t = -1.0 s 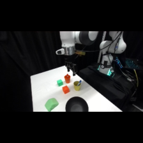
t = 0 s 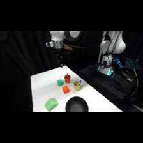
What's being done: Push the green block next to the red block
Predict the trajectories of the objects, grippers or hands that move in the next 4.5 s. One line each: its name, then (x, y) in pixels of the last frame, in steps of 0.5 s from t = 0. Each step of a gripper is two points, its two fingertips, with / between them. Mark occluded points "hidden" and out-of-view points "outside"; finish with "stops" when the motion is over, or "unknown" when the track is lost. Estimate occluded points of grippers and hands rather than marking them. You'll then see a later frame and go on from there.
small green block: (60, 83) (60, 83) (60, 83) (60, 83) (60, 83) (61, 84) (63, 87) (64, 88) (65, 89) (65, 89)
red block: (66, 90) (66, 90) (66, 90) (66, 90) (66, 90) (66, 90) (66, 90) (67, 91) (69, 93) (69, 93)
black robot gripper: (58, 64)/(62, 67) (54, 65)/(56, 67) (54, 69)/(54, 70) (55, 73)/(56, 73) (57, 76)/(58, 77) (59, 79)/(60, 80) (62, 82)/(62, 83) (63, 83)/(63, 84) (64, 83)/(64, 84) (62, 76)/(63, 78)

